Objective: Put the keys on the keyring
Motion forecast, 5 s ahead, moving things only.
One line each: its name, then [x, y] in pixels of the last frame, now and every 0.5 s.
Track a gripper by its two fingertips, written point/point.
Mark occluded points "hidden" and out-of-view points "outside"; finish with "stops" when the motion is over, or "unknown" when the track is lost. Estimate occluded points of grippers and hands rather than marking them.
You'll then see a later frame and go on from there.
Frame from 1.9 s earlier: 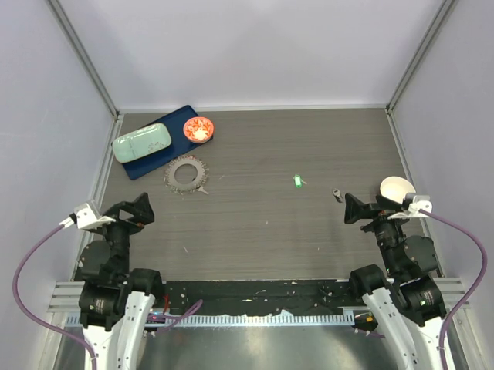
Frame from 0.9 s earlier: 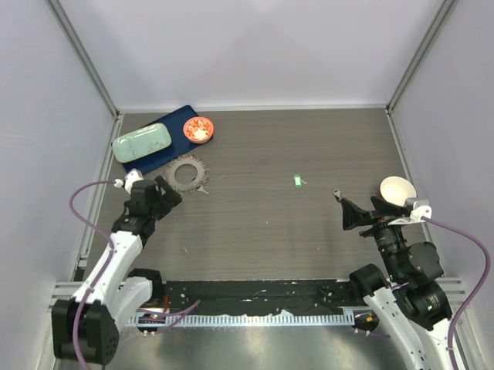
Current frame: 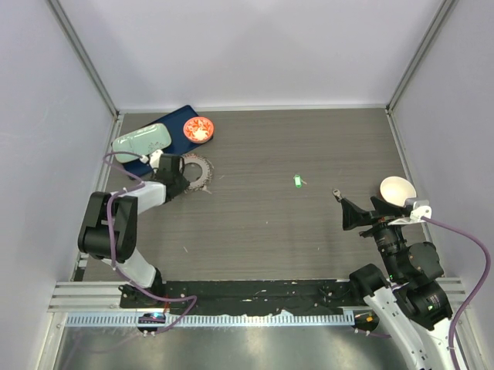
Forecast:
metal disc keyring with loops: [191, 173] [228, 203] [244, 218] stops
robot's left gripper: [181, 188]/[185, 184] [218, 212]/[220, 211] [211, 221]/[229, 218] [212, 205]/[227, 204] [219, 205]/[228, 205] [215, 207]/[230, 206] [187, 198]/[211, 193] [150, 201]/[180, 196] [141, 203]/[169, 195] stops
robot's right gripper: [343, 198]/[371, 196] [343, 198]/[371, 196] [342, 198]/[370, 196] [341, 198]/[369, 196] [340, 198]/[368, 196] [336, 200]/[363, 196] [299, 200]/[322, 192] [247, 205]/[263, 193] [229, 206]/[233, 201] [226, 208]/[229, 204] [225, 210]/[228, 206]

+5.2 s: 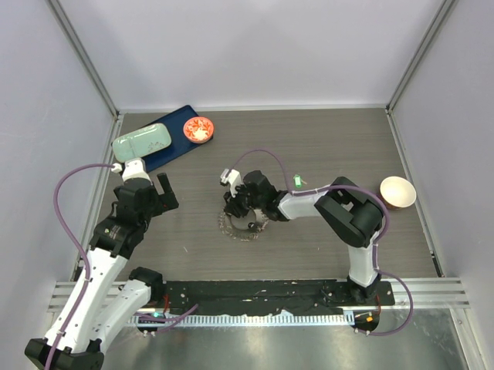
metal disc keyring with loops: [243, 219] [242, 219] [244, 219] [247, 223] [255, 230] [263, 229] [264, 228] [262, 228] stops
robot's left gripper: [144, 202]/[172, 193] [144, 202]/[172, 193] [152, 200]/[181, 197] [178, 195]/[202, 203] [203, 196]/[219, 206] [236, 201]/[247, 223] [251, 205]/[255, 223] [256, 210]/[258, 220] [259, 214]/[259, 218] stops
robot's right gripper: [225, 210]/[227, 206] [226, 207]/[226, 207] [230, 202]/[230, 202] [244, 213]/[244, 213] [261, 216]/[261, 216] [268, 217]/[268, 217] [267, 218]/[267, 218] [263, 217]/[263, 217] stops

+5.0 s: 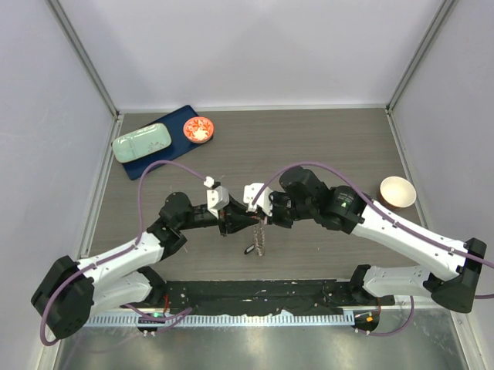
robot's left gripper: [258, 214]/[259, 220] [258, 217]/[258, 217] [248, 218]/[248, 218] [247, 213]/[247, 214] [249, 211]/[249, 212] [250, 213]/[250, 213] [252, 212]/[252, 213] [246, 206]/[251, 222] [247, 207]/[252, 224] [254, 214]/[256, 224] [257, 216]/[258, 222]
robot's right gripper: [262, 217]/[262, 217] [262, 217]/[262, 216] [265, 215]/[272, 200] [261, 211]/[265, 200] [256, 213]/[259, 203] [255, 214]/[257, 205] [254, 214]/[254, 213] [256, 212]/[256, 212] [263, 214]/[263, 214] [265, 222]/[265, 222] [264, 222]/[264, 222]

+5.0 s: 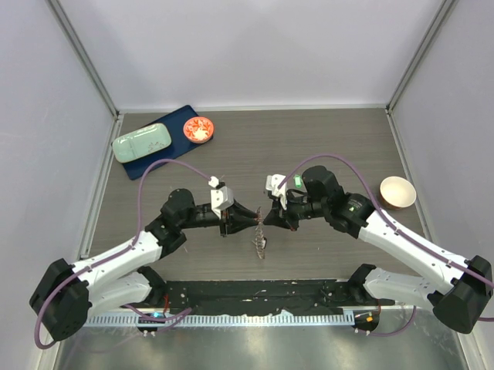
metal disc keyring with loops: [260, 233] [259, 234] [259, 234] [256, 236] [248, 233] [239, 229] [240, 230] [240, 230] [241, 230] [245, 227] [252, 225]
key with green tag: [299, 181] [299, 181] [299, 181] [299, 181] hidden [299, 181] [299, 181] [298, 181] [294, 180] [280, 186] [276, 205]
robot's left gripper: [258, 217]/[259, 222] [260, 219]/[261, 223] [260, 223]/[260, 223] [253, 228]/[253, 228] [241, 223]/[241, 223] [238, 218]/[238, 219] [238, 219]/[238, 219] [238, 220]/[238, 220] [239, 222]/[239, 222] [243, 218]/[243, 218] [250, 215]/[251, 215]
robot's right gripper: [264, 222]/[264, 222] [264, 223]/[264, 223] [264, 224]/[264, 224] [262, 225]/[268, 204] [285, 180]/[304, 174] [298, 177]/[305, 177] [298, 170]/[302, 171] [297, 174]/[298, 174] [293, 171]/[293, 171] [279, 179]/[279, 179] [277, 198]/[277, 198]

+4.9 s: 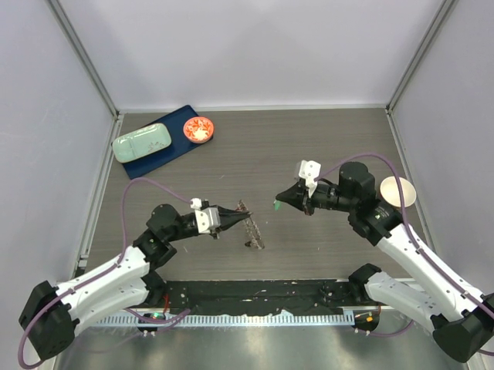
metal disc keyring with loops: [251, 224] [255, 227] [253, 227] [250, 234] [250, 236] stops
key with green tag: [276, 203] [274, 213] [270, 220] [265, 223] [261, 228] stops
robot's left gripper: [250, 214]/[250, 214] [257, 217]/[257, 218] [251, 218]/[251, 218] [249, 223]/[249, 223] [251, 227]/[251, 227] stops
robot's right gripper: [277, 196]/[277, 196] [274, 209]/[274, 209] [270, 215]/[270, 215] [264, 218]/[264, 218] [260, 223]/[260, 223] stops

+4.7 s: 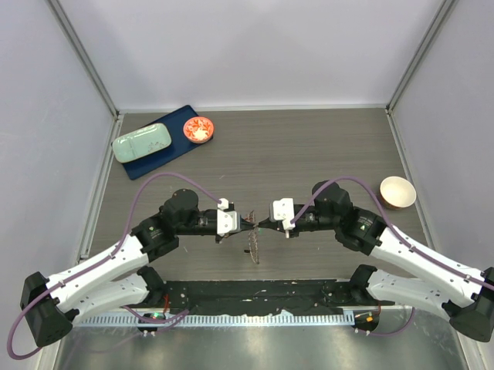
metal disc keyring with loops: [253, 237] [253, 237] [253, 237] [253, 237] [254, 237] [255, 238] [254, 236] [254, 234] [254, 234] [250, 236] [244, 241]
robot's left gripper: [254, 227]/[254, 227] [254, 227]/[254, 227] [255, 227]/[255, 227] [255, 227]/[255, 227] [255, 228]/[255, 228] [255, 229]/[255, 229] [255, 224]/[255, 225] [256, 223]/[256, 223] [253, 223]/[253, 223] [248, 226]/[248, 226] [242, 227]/[242, 227]

